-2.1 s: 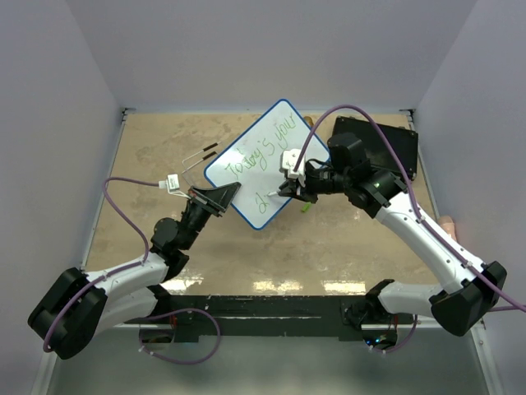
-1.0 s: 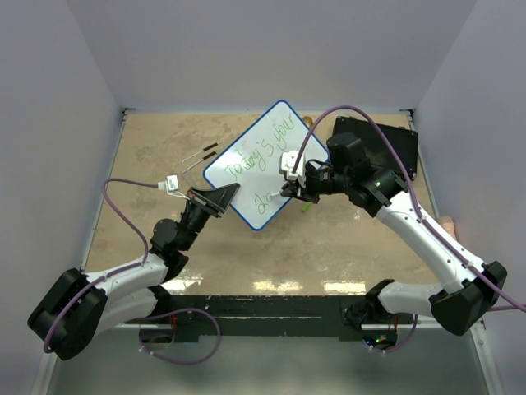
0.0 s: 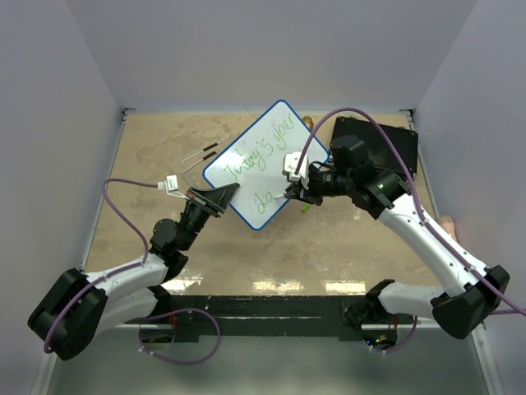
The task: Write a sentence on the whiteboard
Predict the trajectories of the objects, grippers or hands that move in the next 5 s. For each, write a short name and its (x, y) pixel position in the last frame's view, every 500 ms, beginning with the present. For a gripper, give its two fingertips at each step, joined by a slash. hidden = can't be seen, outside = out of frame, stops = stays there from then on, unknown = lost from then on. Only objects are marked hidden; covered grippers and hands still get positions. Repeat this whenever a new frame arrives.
white marker with green tip: (289, 193) (287, 185) (288, 188) (292, 188) (293, 185) (293, 183) (293, 189) (294, 197) (298, 188) (303, 177) (308, 167)
robot's right gripper: (287, 193)/(287, 190) (283, 182)/(283, 179) (284, 185)/(284, 182) (288, 189)/(289, 186) (287, 178)/(288, 175) (287, 178)/(288, 175) (293, 192)/(294, 189) (291, 197)/(291, 195) (289, 188)/(290, 186) (299, 174)/(300, 171) (304, 170)/(305, 167)

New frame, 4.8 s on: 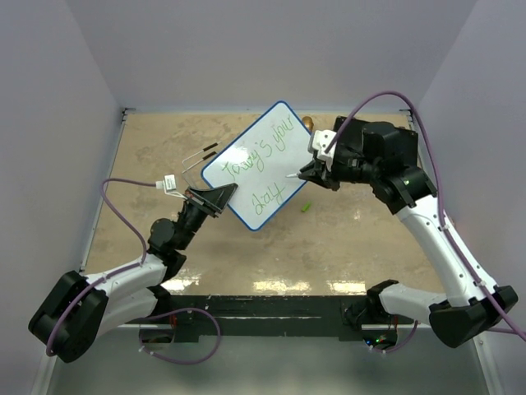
blue-framed whiteboard: (264, 165) (255, 165) (262, 182) (258, 181) (254, 179) (249, 175) (245, 170) (237, 164) (229, 158) (221, 152) (213, 147)
white marker with green tip: (303, 174) (317, 152) (323, 158) (322, 161) (321, 164) (321, 166) (320, 167) (319, 170) (317, 172) (315, 175) (313, 177)
robot's left gripper: (235, 183)/(235, 183) (225, 177)/(226, 177) (230, 182)/(231, 183) (230, 185)/(230, 186) (225, 181)/(225, 181) (217, 176)/(218, 176) (214, 174)/(214, 174) (208, 171)/(208, 171) (201, 167)/(202, 167) (188, 154)/(188, 155) (183, 153)/(183, 153)
robot's right gripper: (301, 173)/(301, 170) (317, 150)/(318, 147) (322, 157)/(323, 153) (322, 159)/(323, 156) (320, 162)/(321, 159) (319, 165)/(320, 162) (319, 166)/(319, 163) (317, 168)/(318, 166) (316, 171)/(317, 168) (313, 175)/(314, 172) (311, 177)/(312, 174)

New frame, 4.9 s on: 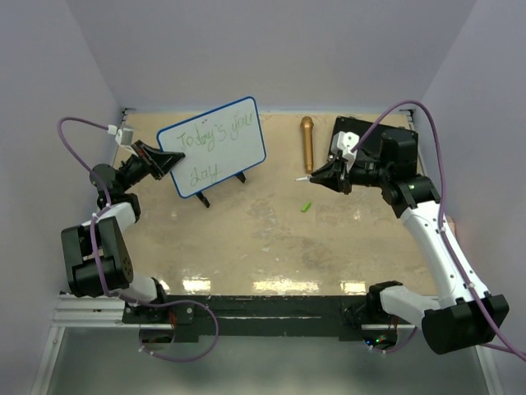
blue-framed whiteboard: (213, 147) (213, 146) (239, 160) (238, 163) (244, 167) (249, 171) (247, 167) stops
white marker with green tip: (313, 177) (312, 181) (282, 179) (284, 171) (286, 180) (288, 187) (288, 182) (288, 179) (283, 177) (283, 179) (287, 182)
robot's left gripper: (183, 153)/(183, 153) (183, 154)/(183, 154) (207, 172)/(207, 173) (209, 175)/(209, 175) (215, 179)/(215, 179) (217, 180)/(217, 180) (216, 178)/(216, 178) stops
robot's right gripper: (312, 177)/(312, 174) (310, 181)/(311, 178) (281, 177)/(281, 174) (280, 171)/(281, 168) (284, 183)/(284, 180) (285, 186)/(286, 183) (284, 182)/(285, 179) (284, 178)/(285, 175) (279, 175)/(280, 173) (279, 178)/(280, 175) (283, 180)/(284, 178)

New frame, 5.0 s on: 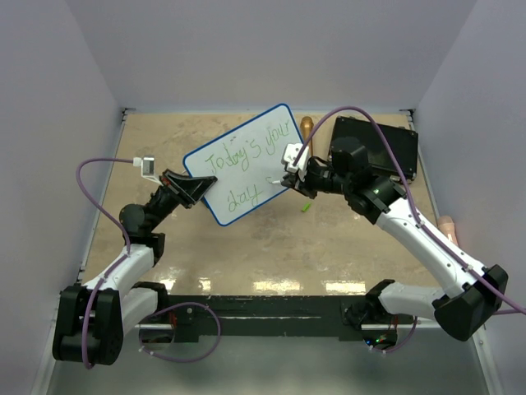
white marker with green tip: (287, 182) (289, 184) (285, 185) (290, 171) (289, 176) (288, 176) (287, 178) (290, 187) (287, 175) (290, 179) (290, 179)
robot's right gripper: (284, 180)/(284, 177) (285, 183)/(286, 180) (281, 185)/(281, 183) (287, 170)/(288, 167) (285, 175)/(286, 173) (283, 175)/(284, 172) (283, 177)/(283, 174) (286, 186)/(287, 183) (283, 175)/(283, 172) (286, 177)/(287, 175) (289, 184)/(289, 182)

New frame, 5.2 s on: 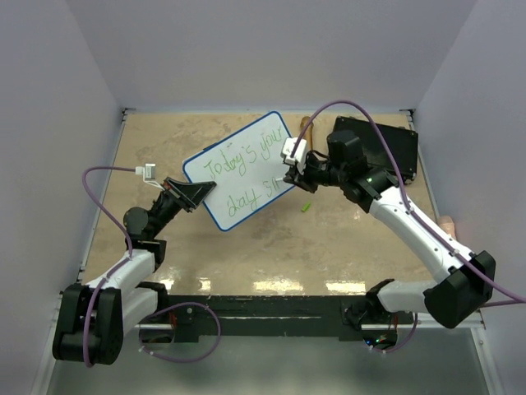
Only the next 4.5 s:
white marker with green tip: (290, 179) (292, 175) (296, 180) (298, 172) (297, 164) (297, 167) (298, 170) stops
robot's right gripper: (286, 177)/(287, 175) (290, 171)/(291, 169) (293, 183)/(294, 181) (295, 164)/(296, 162) (293, 163)/(294, 160) (292, 165)/(293, 162) (295, 167)/(296, 165) (293, 171)/(294, 169) stops

